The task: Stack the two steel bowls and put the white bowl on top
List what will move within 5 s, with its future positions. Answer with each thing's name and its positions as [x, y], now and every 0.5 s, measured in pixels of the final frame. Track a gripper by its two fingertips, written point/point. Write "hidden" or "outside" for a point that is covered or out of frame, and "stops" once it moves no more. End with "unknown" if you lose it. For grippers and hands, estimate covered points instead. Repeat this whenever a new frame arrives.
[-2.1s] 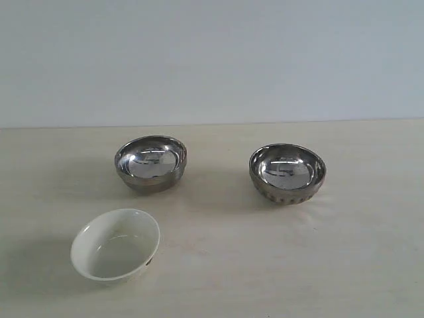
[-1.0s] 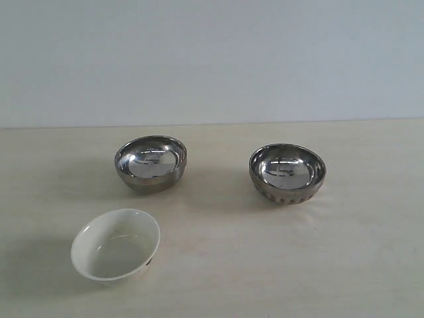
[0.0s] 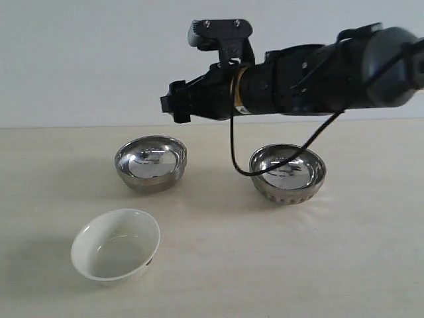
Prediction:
smooth steel bowl: [151, 164] [151, 164] [142, 174] [117, 111] [159, 146] [200, 182] [226, 211] [228, 232] [230, 243] [224, 248] [218, 253]
robot's right gripper: [165, 105]/[206, 99] [163, 156]/[196, 153] [166, 168]/[169, 168] [145, 105]/[146, 106] [191, 110]/[192, 110] [228, 154]/[229, 154] [244, 215]/[245, 215] [250, 229]/[251, 229] [251, 229]/[253, 229] [251, 228]/[252, 228] [241, 238]/[242, 238]

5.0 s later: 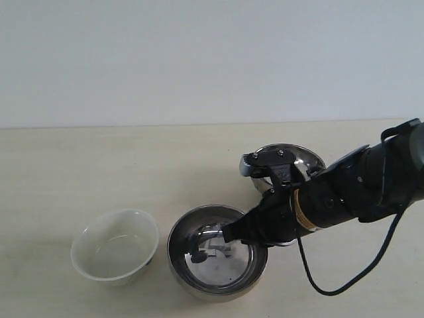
smooth steel bowl: [217, 253] [218, 253] [217, 254] [217, 254] [217, 254] [217, 254] [217, 254] [220, 256] [223, 260] [221, 264] [220, 265]
dimpled steel bowl: [288, 174] [288, 174] [288, 174] [288, 174] [260, 179] [227, 185] [220, 210] [233, 225] [229, 241] [221, 251] [220, 252]
robot's right gripper: [242, 238]/[243, 237] [230, 240]/[249, 233] [234, 184]/[268, 172] [315, 154]/[357, 156] [287, 185]/[289, 185] [244, 152]/[246, 153] [240, 200]/[243, 200] [257, 221]/[260, 220] [243, 226]/[256, 224] [226, 205]/[242, 202] [254, 197]/[254, 197]

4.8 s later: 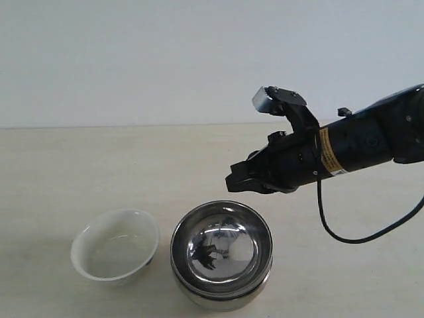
robot's right gripper: [226, 186]/[227, 186] [248, 207]/[248, 207] [241, 200]/[241, 200] [231, 188]/[231, 188] [234, 204]/[234, 204] [232, 218]/[232, 218] [228, 215]/[228, 215] [190, 203]/[190, 203] [167, 196]/[167, 196] [130, 192]/[131, 192] [96, 288]/[126, 241]

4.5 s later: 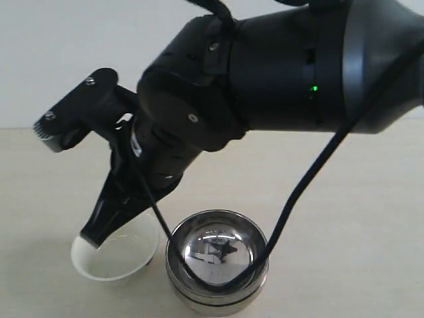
white bowl: [115, 246] [115, 245] [115, 243] [116, 240] [121, 215] [177, 212] [214, 229] [217, 244] [218, 253] stops
robot's right gripper: [130, 192]/[131, 192] [96, 288]/[126, 241] [84, 301]/[113, 257] [96, 280]/[98, 278] [79, 244]/[79, 243] [144, 223]/[145, 222] [191, 278]/[192, 278] [185, 285]/[186, 283] [175, 290]/[187, 263] [171, 263]/[171, 262] [178, 285]/[178, 284]

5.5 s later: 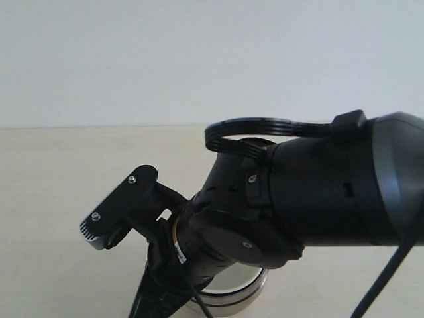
robot's right gripper: [164, 278]/[164, 277] [146, 246]/[147, 245] [151, 245]/[151, 245] [164, 182]/[164, 182] [266, 140]/[266, 140] outside outside outside outside outside outside

